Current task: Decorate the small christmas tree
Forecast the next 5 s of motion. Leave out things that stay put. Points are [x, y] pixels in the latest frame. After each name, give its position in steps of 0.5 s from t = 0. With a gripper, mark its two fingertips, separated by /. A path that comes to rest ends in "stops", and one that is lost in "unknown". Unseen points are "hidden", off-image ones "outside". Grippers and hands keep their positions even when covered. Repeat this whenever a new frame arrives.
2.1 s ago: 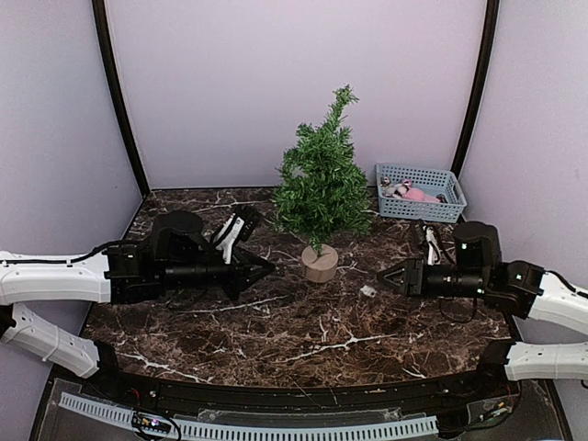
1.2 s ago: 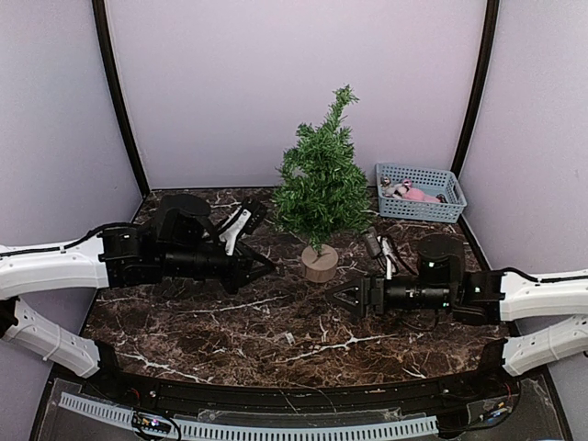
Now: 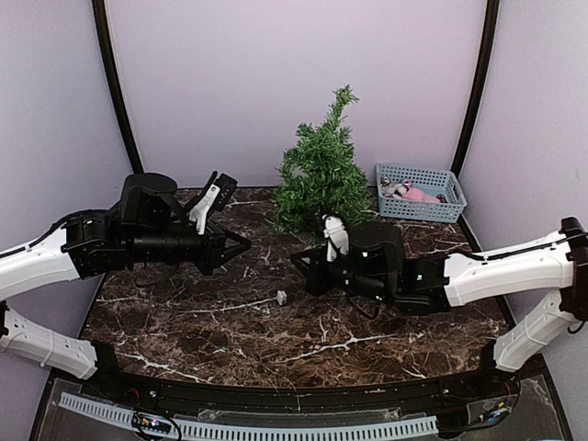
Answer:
thin wire string lights: [278, 303] [303, 236] [303, 211] [301, 210] [298, 219] [298, 220] [297, 214] [297, 215] [300, 221] [301, 227] [303, 235]
robot's left gripper: [248, 243]/[249, 243] [273, 215]/[274, 215] [279, 187]/[279, 188] [270, 187]/[271, 187] [259, 197]/[259, 197] [268, 202]/[268, 202] [268, 186]/[269, 186] [263, 195]/[264, 196] [264, 203]/[265, 203] [272, 208]/[272, 208] [273, 208]/[274, 208]
robot's right gripper: [293, 257]/[293, 257] [342, 221]/[342, 221] [345, 193]/[346, 193] [333, 194]/[334, 194] [328, 199]/[338, 196] [330, 194]/[345, 191] [331, 200]/[347, 197] [335, 202]/[351, 200] [340, 203]/[356, 201] [337, 214]/[355, 210] [300, 319]/[323, 303]

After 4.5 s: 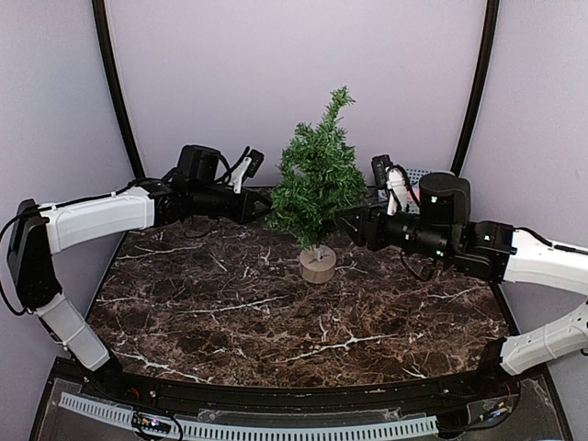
thin wire string lights: [301, 226] [303, 235] [303, 237] [303, 236] [303, 234] [305, 228] [304, 226] [302, 224] [301, 212] [298, 200] [298, 192]
robot's left gripper: [272, 208]/[272, 208] [273, 208]/[274, 208] [273, 208]/[274, 208] [238, 205]/[261, 213] [209, 221]/[233, 218] [218, 187]/[234, 202] [257, 212]/[265, 234] [265, 217]/[265, 218] [267, 189]/[267, 190] [260, 165]/[260, 165] [239, 154]/[239, 154]
robot's right gripper: [337, 214]/[355, 210] [300, 319]/[323, 303] [270, 339]/[279, 332] [280, 295]/[280, 295] [281, 274]/[281, 274] [282, 236]/[282, 236] [281, 229]/[282, 229] [278, 238]/[287, 233] [279, 239]/[291, 233] [283, 243]/[294, 238] [314, 237]/[314, 237]

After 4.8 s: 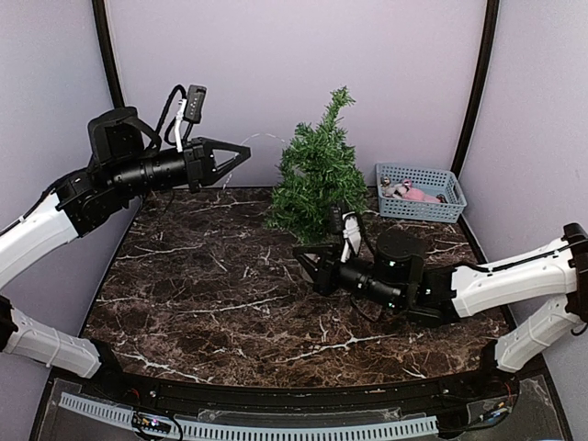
thin wire string lights: [296, 191] [301, 193] [298, 193] [297, 191] [296, 188] [300, 183] [318, 168] [333, 155] [336, 149] [333, 168] [329, 191]
robot's left gripper: [247, 151]/[248, 151] [248, 159]/[248, 159] [252, 159]/[252, 159] [243, 150]/[243, 151] [242, 149]/[241, 149] [233, 139]/[233, 139] [256, 119]/[257, 119] [275, 102]/[275, 101] [288, 95]/[288, 95] [283, 121]/[283, 121] [286, 160]/[287, 160]
robot's right gripper: [295, 251]/[295, 250] [354, 213]/[359, 211] [288, 250]/[310, 240] [271, 232]/[299, 227] [284, 222]/[291, 220] [340, 191]/[340, 191] [408, 121]/[409, 121] [431, 74]/[432, 74] [433, 54]/[433, 54] [404, 105]/[405, 104] [399, 161]/[399, 161]

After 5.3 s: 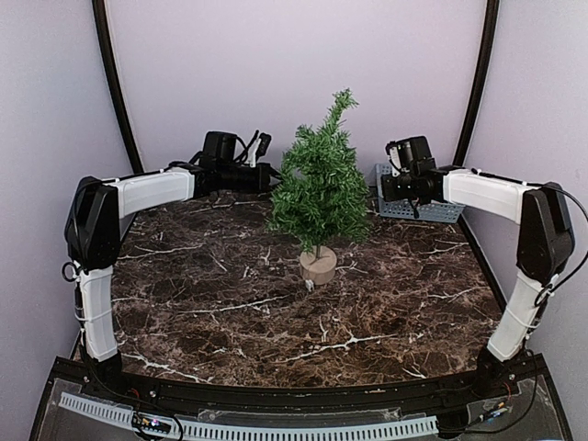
thin wire string lights: [326, 202] [329, 208] [336, 206] [341, 211] [343, 214] [344, 215] [342, 217] [340, 219] [314, 210] [299, 208] [286, 208]
robot's left gripper: [284, 182]/[284, 182] [270, 186]/[282, 186] [221, 157]/[246, 156] [298, 199]/[324, 206] [355, 232]/[380, 238] [356, 231]/[377, 235] [368, 229]/[369, 229] [364, 256]/[365, 257] [287, 200]/[287, 201] [195, 149]/[196, 149] [171, 171]/[172, 171]
robot's right gripper: [392, 186]/[393, 186] [403, 200]/[403, 200] [418, 191]/[418, 191] [419, 195]/[419, 195] [415, 201]/[416, 201] [414, 199]/[415, 199] [415, 199]/[415, 199] [421, 203]/[422, 203] [412, 219]/[412, 219] [394, 229]/[394, 229] [376, 243]/[376, 243]

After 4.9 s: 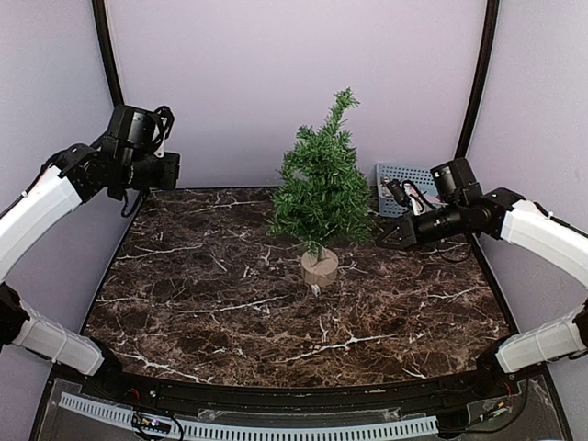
thin wire string lights: [287, 208] [280, 205] [268, 199] [263, 195] [276, 193] [299, 189] [307, 187] [307, 187] [306, 187] [290, 187] [293, 182]
robot's left gripper: [171, 168]/[172, 168] [148, 166]/[149, 166] [154, 135]/[154, 135] [172, 124]/[173, 124] [175, 125]/[176, 125] [181, 182]/[202, 187] [247, 202]/[261, 223] [282, 192]/[298, 208] [251, 184]/[251, 185] [213, 172]/[214, 172] [220, 136]/[220, 136]
robot's right gripper: [377, 243]/[378, 243] [383, 217]/[401, 220] [367, 187]/[383, 180] [251, 219]/[275, 196] [243, 223]/[243, 222] [238, 168]/[238, 168] [239, 133]/[240, 133] [245, 133]/[246, 133] [255, 127]/[256, 127] [244, 140]/[245, 140] [254, 109]/[255, 108]

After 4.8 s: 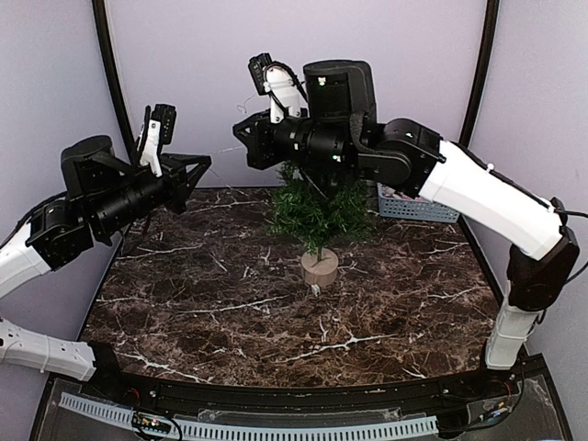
thin wire string lights: [288, 186] [300, 177] [310, 171] [314, 170] [319, 167] [322, 167] [326, 167] [329, 167] [331, 166] [332, 165] [333, 175]
small green christmas tree: [322, 191] [322, 191] [323, 191] [329, 193] [336, 195] stops
robot's left gripper: [206, 158]/[207, 159] [230, 130]/[231, 130] [259, 121]/[259, 121] [269, 122]/[270, 122] [265, 122]/[266, 122] [272, 119]/[273, 120] [280, 118]/[280, 118] [290, 118]/[290, 119] [291, 110]/[291, 111] [297, 113]/[298, 113] [300, 125]/[300, 125]
robot's right gripper: [239, 128]/[240, 128] [275, 99]/[276, 99] [301, 86]/[302, 86] [304, 82]/[305, 82] [303, 78]/[304, 78] [313, 77]/[313, 77] [322, 77]/[322, 77] [329, 77]/[330, 77] [334, 69]/[334, 69] [339, 71]/[339, 71] [339, 85]/[339, 85]

